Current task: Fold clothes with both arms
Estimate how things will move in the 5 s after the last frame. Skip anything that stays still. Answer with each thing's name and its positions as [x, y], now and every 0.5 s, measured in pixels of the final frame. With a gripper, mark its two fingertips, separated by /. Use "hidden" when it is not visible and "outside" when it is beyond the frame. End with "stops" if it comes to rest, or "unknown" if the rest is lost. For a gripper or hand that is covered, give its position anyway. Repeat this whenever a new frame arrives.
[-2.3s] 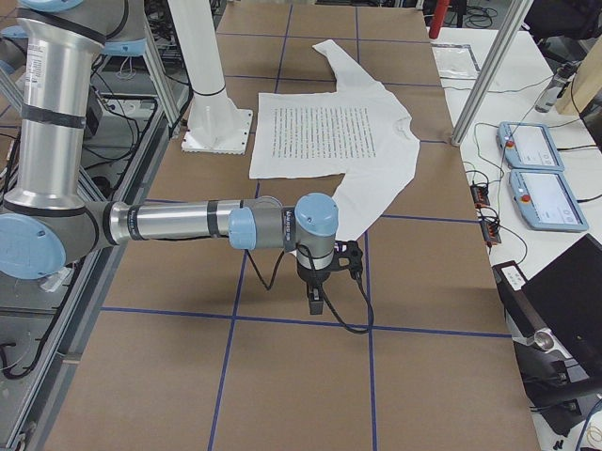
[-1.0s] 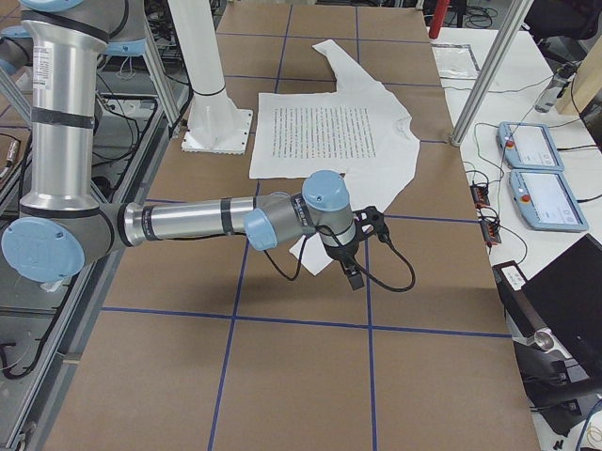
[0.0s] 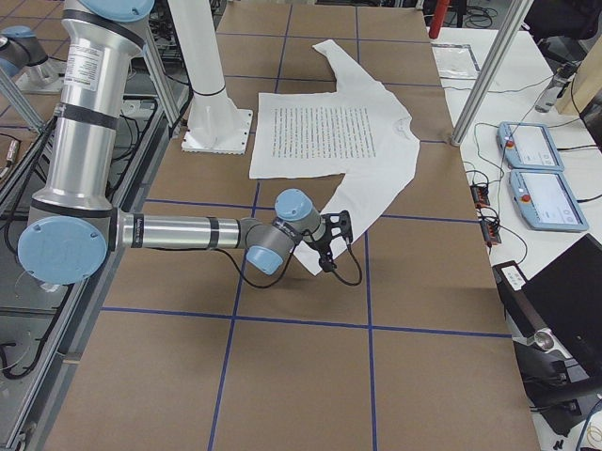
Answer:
white long-sleeved printed shirt: [346, 145] [346, 145] [346, 145] [346, 145] [346, 144] [346, 142] [344, 139] [343, 135] stops
robot's right gripper: [332, 240]/[336, 266] [320, 249]/[321, 271] [317, 258]/[317, 277] [315, 260]/[316, 276] [318, 256]/[318, 256] [337, 220]/[337, 220] [369, 151]/[369, 151] [387, 96]/[387, 96] [382, 74]/[382, 74] [362, 82]/[362, 82] [362, 72]/[361, 80]

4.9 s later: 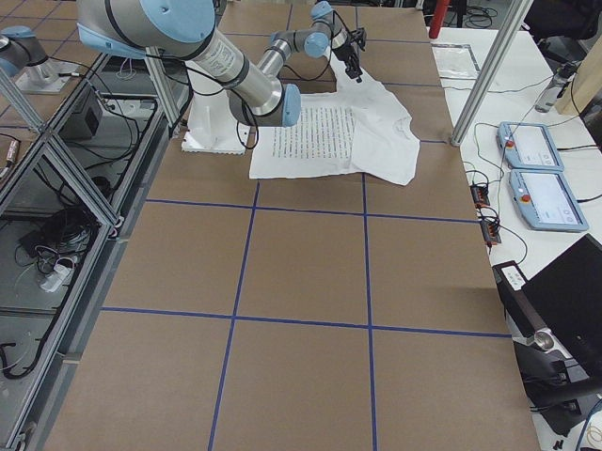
robot's left gripper: outside outside outside [355, 7]/[345, 14] [336, 27]/[326, 34] [330, 35]/[320, 43] [326, 41]/[315, 48] [324, 43]/[314, 50] [323, 45]/[313, 51] [321, 47]/[315, 52] [320, 50]/[319, 51]
robot's right gripper: [361, 75]/[360, 82] [374, 65]/[372, 79] [388, 78]/[388, 92] [379, 114]/[385, 132] [368, 133]/[376, 151] [366, 139]/[374, 158] stops

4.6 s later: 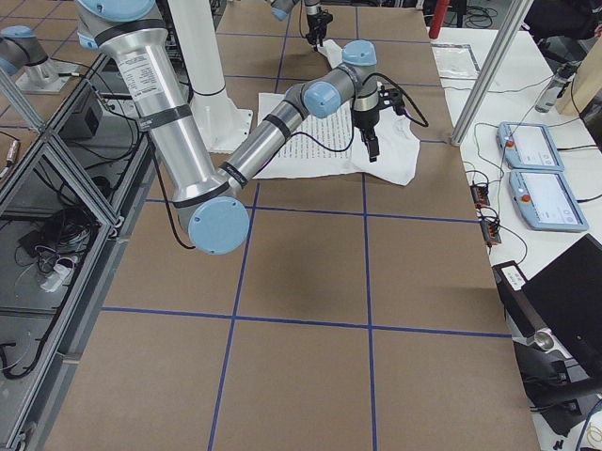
robot's left gripper: [321, 48]/[315, 52] [320, 50]/[320, 51] [333, 44]/[332, 44] [357, 36]/[356, 36] [382, 38]/[382, 38] [391, 56]/[391, 57] [376, 94]/[376, 94] [360, 120]/[360, 121] [350, 118]/[346, 122] [364, 83]/[356, 89] [376, 52]/[365, 59]
robot's right gripper: [365, 142]/[373, 161] [366, 142]/[373, 160] [366, 141]/[373, 160] [366, 141]/[373, 160] [366, 141]/[373, 160] [365, 142]/[373, 161] [366, 143]/[373, 162] [366, 144]/[373, 163] [365, 141]/[371, 160] [367, 125]/[371, 141] [372, 113]/[374, 125]

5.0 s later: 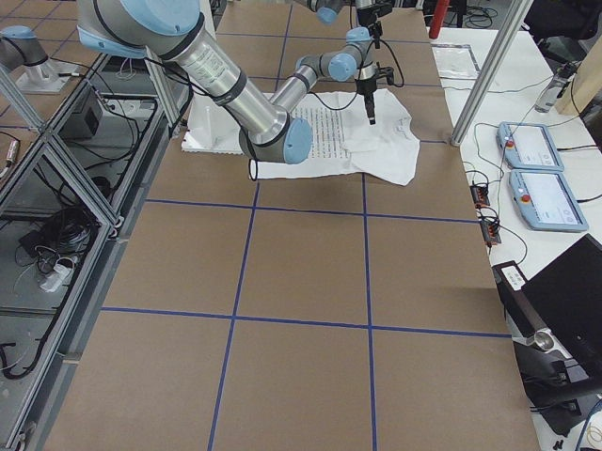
robot's left gripper: [377, 51]/[366, 58] [377, 48]/[366, 55] [377, 48]/[365, 55] [377, 48]/[366, 55] [377, 48]/[366, 55] [377, 48]/[366, 55] [377, 48]/[365, 54] [375, 47]/[364, 53] [372, 46]/[362, 52] [339, 48]/[332, 52] [301, 63]/[297, 68]
robot's right gripper: [372, 113]/[373, 124] [371, 124]/[372, 133] [368, 130]/[368, 138] [365, 133]/[365, 139] [365, 138]/[365, 139] [365, 137]/[365, 137] [368, 153]/[368, 153] [370, 156]/[371, 157] [367, 137]/[370, 147] [332, 136]/[334, 153] [295, 141]/[293, 159]

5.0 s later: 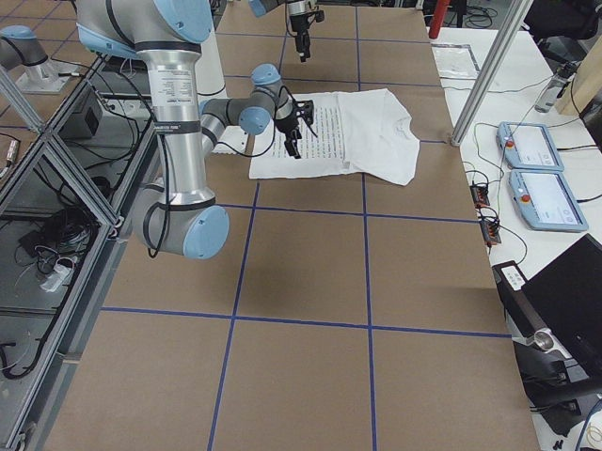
robot's left gripper: [298, 65]/[294, 70] [272, 79]/[270, 87] [264, 88]/[263, 96] [264, 92]/[263, 98] [264, 93]/[263, 98] [264, 94]/[263, 98] stops
robot's right gripper: [293, 141]/[291, 159] [286, 143]/[283, 161] [285, 143]/[283, 161] [285, 143]/[283, 161] [285, 143]/[283, 161] [285, 143]/[283, 161] [285, 143]/[283, 161] [284, 143]/[282, 161] [282, 144]/[279, 162] [273, 149]/[270, 165] [268, 160]/[265, 171]

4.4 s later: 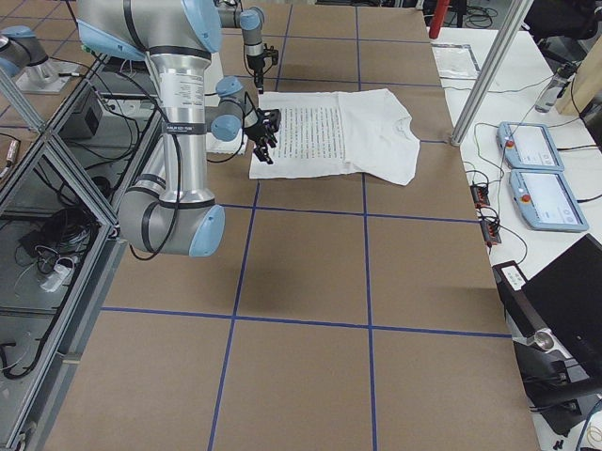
white long-sleeved printed shirt: [337, 135] [337, 135] [337, 135] [337, 134] [337, 134] [337, 134] [337, 134] [330, 131] [319, 127] [335, 131] [347, 134]
robot's left gripper: [262, 95]/[262, 95] [261, 94]/[261, 94] [261, 93]/[260, 94] [261, 92]/[260, 93] [260, 92]/[260, 92] [260, 92]/[260, 92] [260, 91]/[260, 91] [258, 79]/[258, 79] [255, 45]/[255, 45] [292, 46]/[292, 46] [338, 42]/[338, 42]
robot's right gripper: [275, 147]/[273, 163] [269, 157]/[266, 169] [264, 167]/[262, 177] [258, 168]/[256, 177] [256, 172]/[255, 180] [256, 173]/[254, 179] [255, 174]/[255, 175] [251, 159]/[251, 159] [249, 133]/[249, 134] [287, 115]/[287, 115] [338, 119]/[338, 119]

